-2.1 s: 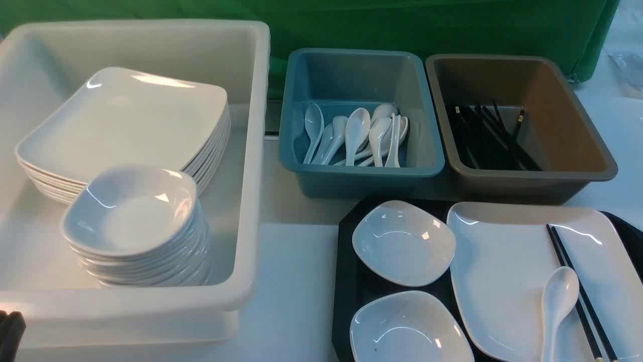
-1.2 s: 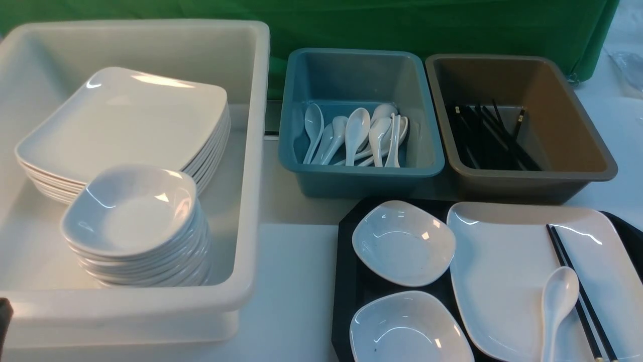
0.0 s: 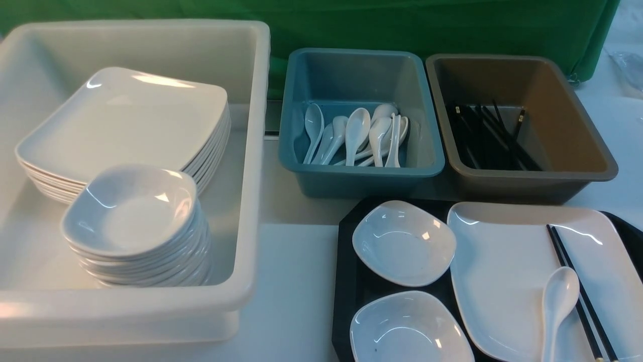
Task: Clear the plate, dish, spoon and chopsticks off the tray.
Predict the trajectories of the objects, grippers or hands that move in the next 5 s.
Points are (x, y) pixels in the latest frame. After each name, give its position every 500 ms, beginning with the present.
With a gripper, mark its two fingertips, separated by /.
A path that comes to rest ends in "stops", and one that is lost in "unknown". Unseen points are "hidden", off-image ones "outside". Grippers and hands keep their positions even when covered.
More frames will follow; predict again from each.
white soup spoon: (557, 310) (557, 310) (557, 310) (555, 309) (545, 307) (470, 156) (390, 129) (354, 135) stops
pair of black chopsticks: (581, 295) (581, 295) (581, 295) (581, 295) (581, 295) (581, 295) (581, 295) (581, 295) (581, 295) (581, 295) (592, 282)
robot's left gripper: outside (35, 222)/(39, 222) (40, 232)/(44, 233) (40, 234)/(44, 234) (40, 234)/(44, 234) (43, 233)/(47, 234) (51, 229)/(55, 230) (51, 229)/(55, 229) (57, 235)/(60, 235) stops
robot's right gripper: outside outside (549, 332)/(592, 333) (523, 347)/(568, 347) (536, 348)/(546, 348) (468, 205)/(475, 205) (370, 100)/(384, 101) (454, 72)/(459, 71) (592, 280)/(627, 280) (567, 324)/(603, 325) (584, 300)/(596, 301)

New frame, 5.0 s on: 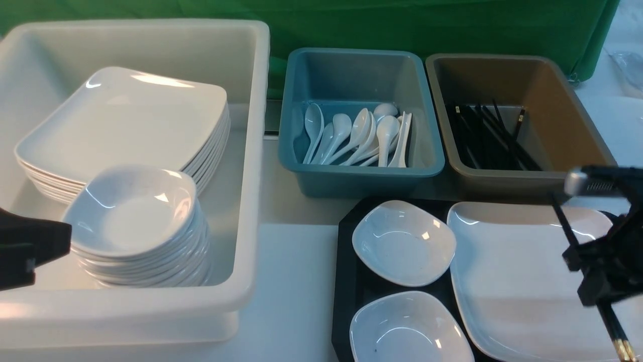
pair of black chopsticks: (592, 282) (576, 62) (539, 94) (502, 126) (487, 139) stops
small white dish: (411, 338) (411, 338) (411, 338) (411, 338) (411, 338) (411, 338) (411, 338) (411, 338) (409, 338) (420, 305) (351, 150)
robot's left gripper: (60, 237)/(64, 238) (65, 236)/(68, 236) (64, 236)/(68, 236) (72, 198)/(74, 199) outside (361, 201)/(361, 201) (392, 296)/(395, 300) (376, 286)/(397, 321) (377, 323)/(384, 334) (394, 274)/(395, 276) (367, 115)/(369, 116)
robot's right gripper: (584, 300)/(596, 301) (566, 72)/(577, 72) (512, 126)/(524, 128) (550, 85)/(562, 86) outside outside outside outside outside outside outside

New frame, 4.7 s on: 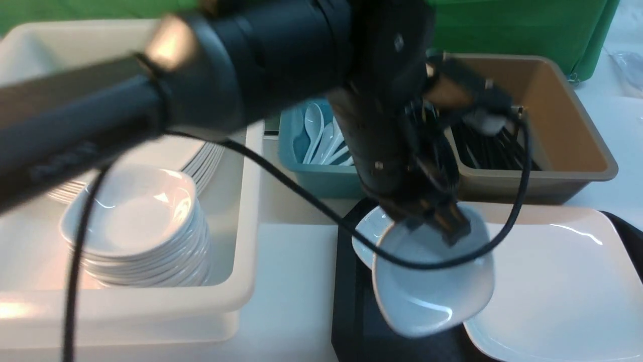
small white dish: (433, 271) (296, 69) (114, 163) (110, 195) (130, 208) stops
small white dish: (404, 242) (404, 242) (404, 242) (404, 242) (404, 242) (404, 242) (404, 242) (404, 242) (404, 242) hidden (293, 137)
robot's left gripper: (414, 221)/(415, 223) (231, 23)/(232, 23) (60, 150)/(61, 149) (48, 182)/(68, 175) (71, 63)/(92, 62) (380, 227)/(383, 233) (409, 257)/(426, 301) (416, 263)/(425, 302) (417, 272)/(418, 275) (429, 226)/(430, 227) (288, 89)/(289, 91)

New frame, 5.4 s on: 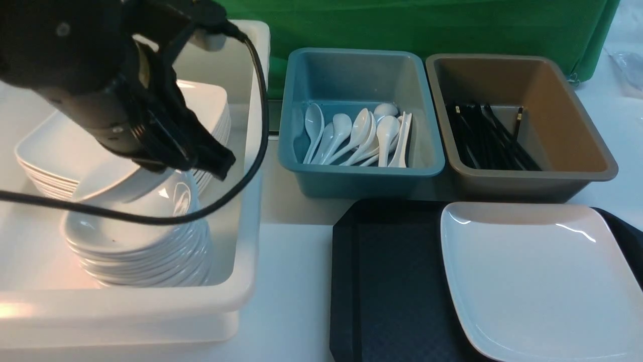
small white dish: (133, 167) (124, 199) (126, 201) (128, 203) (128, 203) (128, 203) hidden (128, 203) hidden hidden (128, 203)
large white square plate: (546, 283) (546, 283) (546, 283) (546, 283) (546, 283) (546, 283) (546, 283) (546, 283) (542, 294) (514, 273) (483, 249)
robot's left gripper: (175, 154)/(177, 155) (167, 189)/(171, 192) (163, 167)/(210, 194) (389, 140)/(401, 142) (452, 211)/(463, 214) (437, 216)/(472, 227) (437, 221)/(472, 230) (449, 225)/(472, 233) (459, 237)/(466, 239) (463, 181)/(465, 182) (467, 119)/(469, 120)

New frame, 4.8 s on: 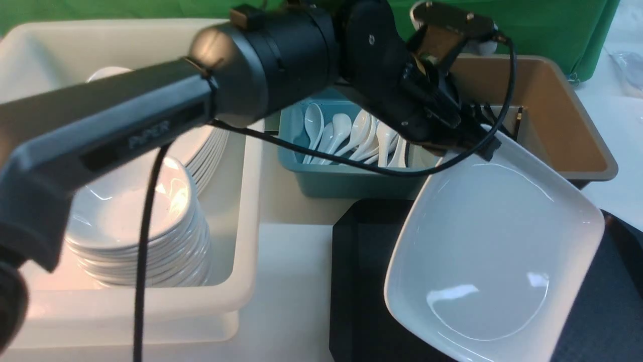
large white square plate: (492, 253) (469, 241) (457, 205) (456, 182) (433, 147) (377, 105) (278, 57) (140, 20) (79, 19) (85, 32) (101, 55)
robot's left gripper: (465, 141)/(466, 142) (459, 123)/(460, 124) (455, 92)/(457, 94) (453, 76)/(455, 78) (431, 9)/(433, 11) outside outside outside outside outside outside

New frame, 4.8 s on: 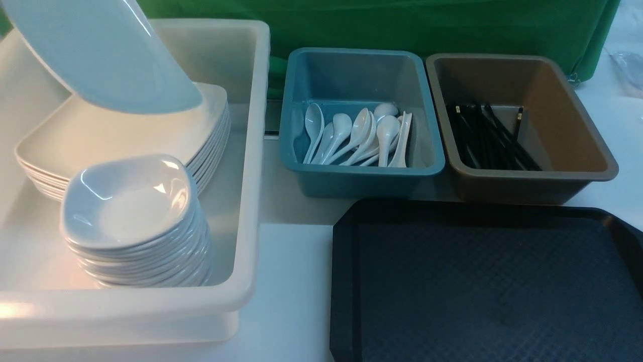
large white square plate: (95, 38) (111, 80) (119, 99) (121, 117) (121, 124) stops
robot's left gripper: outside (5, 41)/(6, 40) (18, 86)/(19, 85) outside/(1, 85) (11, 104)/(12, 104) (29, 108)/(31, 108) outside/(21, 102) (11, 117)/(50, 119) (25, 121)/(29, 121) (17, 127)/(19, 127) (4, 136)/(5, 136)

